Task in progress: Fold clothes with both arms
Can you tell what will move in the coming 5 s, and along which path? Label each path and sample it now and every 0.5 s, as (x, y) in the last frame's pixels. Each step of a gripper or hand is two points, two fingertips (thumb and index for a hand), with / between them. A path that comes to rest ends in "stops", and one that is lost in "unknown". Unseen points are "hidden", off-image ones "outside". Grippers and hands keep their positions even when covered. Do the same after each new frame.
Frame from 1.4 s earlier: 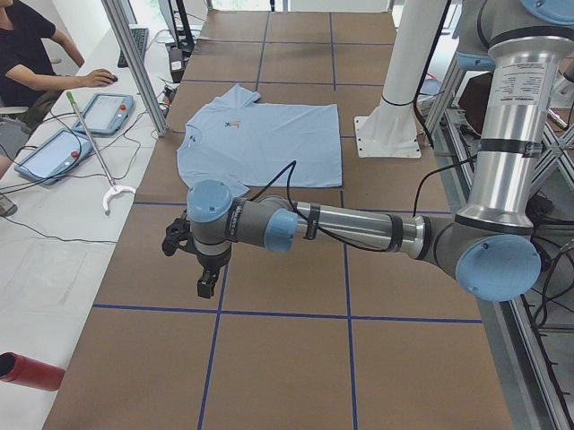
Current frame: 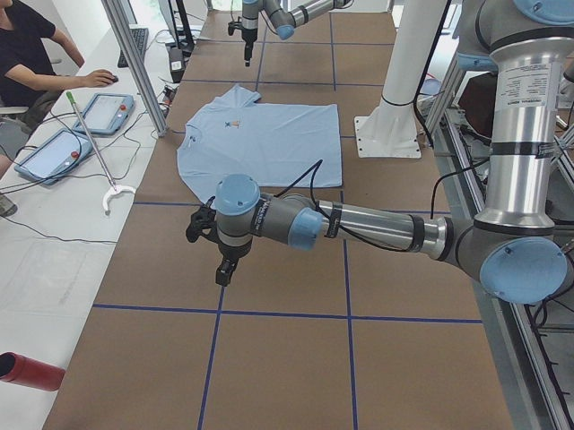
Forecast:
robot's left gripper: (227, 281)/(240, 252) (228, 278)/(242, 249) (228, 277)/(242, 249) (228, 278)/(242, 249) (227, 277)/(242, 249) (227, 275)/(241, 247) (224, 273)/(239, 246) (209, 249)/(223, 224) (204, 214)/(212, 192) (207, 211)/(210, 193) (210, 211)/(211, 200)
robot's right gripper: (249, 67)/(251, 59) (239, 84)/(243, 77) (236, 88)/(240, 83) (238, 88)/(238, 87) (238, 89)/(238, 89) (232, 114)/(232, 114) (228, 124)/(229, 123) (235, 115)/(241, 112) (259, 77)/(264, 78) (269, 60)/(274, 61) (270, 59)/(275, 60)

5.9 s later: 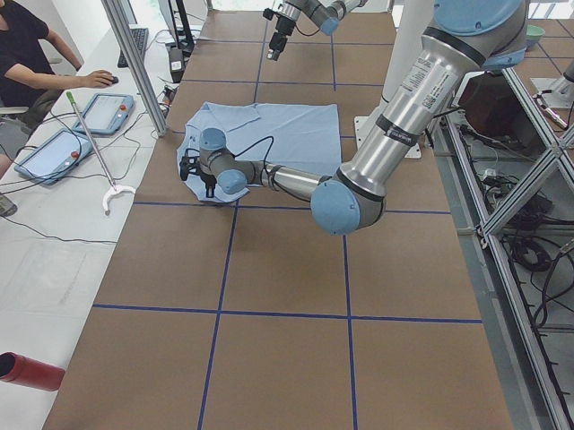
human hand on the left: (108, 75)/(115, 79) (108, 75)/(115, 79) (108, 75)/(115, 79) (108, 75)/(115, 79) (108, 75)/(115, 79) (108, 75)/(116, 79) (98, 72)/(107, 76) (79, 68)/(88, 72) (70, 82)/(77, 87) (65, 91)/(70, 97) (65, 91)/(70, 97)
robot's left gripper: (211, 196)/(211, 196) (221, 158)/(221, 158) (223, 147)/(222, 146) (245, 136)/(243, 123) (265, 124)/(262, 106) (266, 123)/(263, 104) (266, 124)/(263, 106) (266, 128)/(262, 110) (277, 134)/(272, 116) (321, 153)/(314, 139) (344, 178)/(336, 167)
robot's right gripper: (269, 60)/(275, 62) (269, 61)/(274, 62) (268, 63)/(274, 64) (274, 75)/(281, 75) (308, 102)/(315, 97) (326, 108)/(334, 101) (332, 110)/(339, 103) (335, 109)/(338, 106) (338, 107)/(338, 107) (336, 103)/(336, 103) (335, 103)/(335, 102)

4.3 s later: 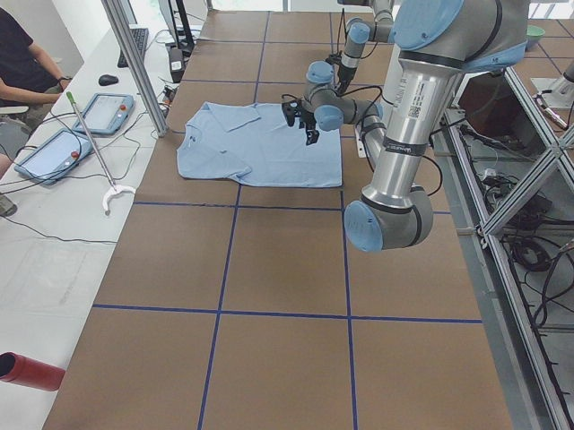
light blue t-shirt: (261, 144) (261, 144) (261, 144) (261, 144) (261, 144) (261, 144) (262, 142) (265, 137) (263, 138) (257, 139) (247, 139)
robot's left gripper: (306, 144)/(299, 128) (340, 171)/(332, 159) (349, 184)/(341, 175) (347, 185)/(341, 177) (346, 187)/(340, 179) (344, 186)/(341, 182) (343, 170)/(343, 170) (347, 153)/(347, 153) (344, 147)/(344, 147) (294, 151)/(294, 151) (252, 161)/(252, 161)
robot's right gripper: (337, 104)/(337, 103) (335, 102)/(335, 102) (335, 103)/(335, 103) (335, 103)/(335, 103) (335, 103)/(335, 103) (335, 103)/(335, 103) (334, 103)/(335, 103) (338, 90)/(338, 90) (335, 83)/(335, 83) (289, 91)/(289, 91) (250, 94)/(250, 93)

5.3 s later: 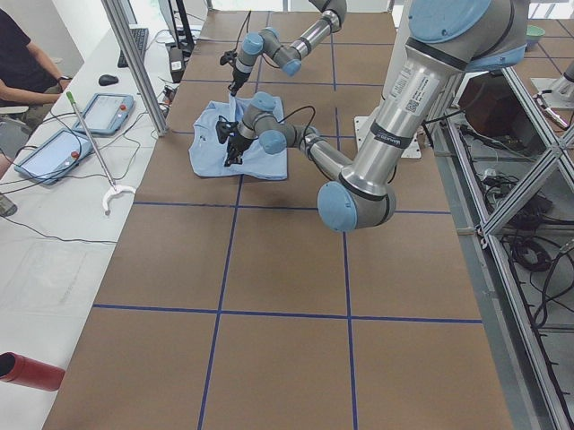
light blue t-shirt: (239, 139) (236, 139) (234, 139) (234, 139) (234, 139) (234, 139) (234, 139) (253, 132) (277, 124) (283, 124) (289, 124)
robot's left gripper: (228, 166)/(228, 165) (207, 171)/(207, 171) (204, 171)/(204, 171) (208, 166)/(208, 161) (220, 161)/(220, 155) (221, 163)/(221, 157) (222, 165)/(221, 159) (223, 164)/(222, 158) (234, 155)/(233, 148) (265, 150)/(263, 142) (286, 163)/(283, 155)
robot's right gripper: (234, 96)/(234, 96) (220, 96)/(220, 96) (218, 99)/(218, 98) (222, 98)/(228, 94) (257, 95)/(263, 91) (266, 102)/(274, 98) (269, 101)/(272, 100) (284, 95)/(284, 95) (337, 91)/(337, 91) (348, 92)/(351, 89) (313, 83)/(322, 79)

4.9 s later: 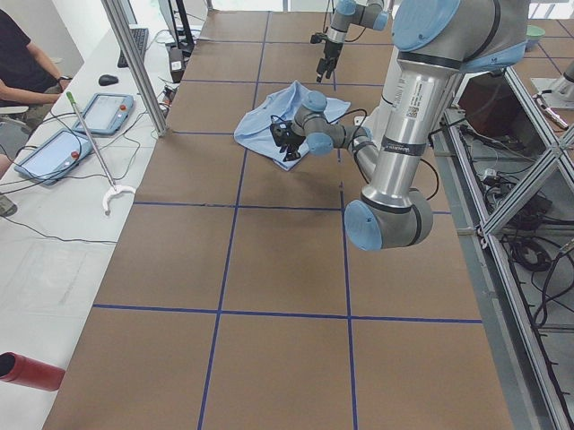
light blue t-shirt: (289, 124) (289, 124) (289, 124) (289, 124) (282, 128) (270, 135) (258, 143) (253, 146) stops
robot's left gripper: (284, 161)/(281, 153) (290, 168)/(287, 160) (289, 168)/(286, 161) (288, 171)/(286, 165) (285, 168)/(285, 168) (248, 164)/(248, 164) (202, 162)/(202, 162) (189, 159)/(189, 158) (204, 154)/(204, 152) (208, 155)/(208, 153) (209, 156)/(209, 154)
robot's right gripper: (320, 84)/(328, 80) (302, 83)/(311, 80) (300, 85)/(310, 82) (300, 86)/(310, 82) (300, 86)/(310, 83) (298, 89)/(308, 85) (294, 93)/(304, 90) (291, 96)/(300, 93) (290, 112)/(296, 108) (299, 120)/(300, 116) (298, 122)/(298, 117)

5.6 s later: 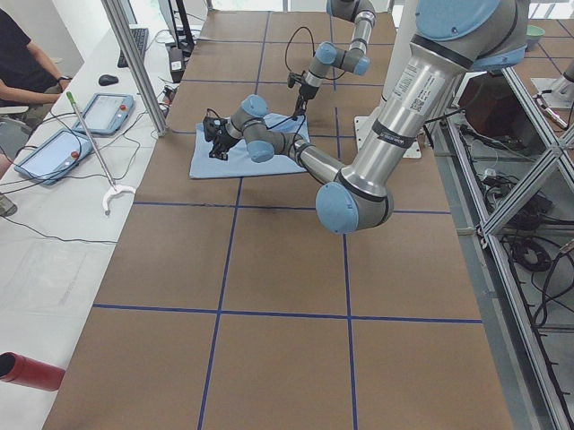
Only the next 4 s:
robot's left gripper: (211, 157)/(211, 156) (213, 159)/(213, 157) (213, 161)/(213, 159) (213, 161)/(213, 159) (214, 161)/(214, 158) (215, 160)/(215, 158) (222, 151)/(222, 148) (231, 146)/(230, 139) (232, 147)/(231, 140)
robot's right gripper: (294, 121)/(294, 119) (294, 119)/(294, 119) (300, 114)/(300, 114) (305, 117)/(305, 116) (298, 115)/(300, 110) (293, 114)/(300, 112) (298, 119)/(306, 117) (298, 123)/(307, 120) (301, 124)/(305, 123)

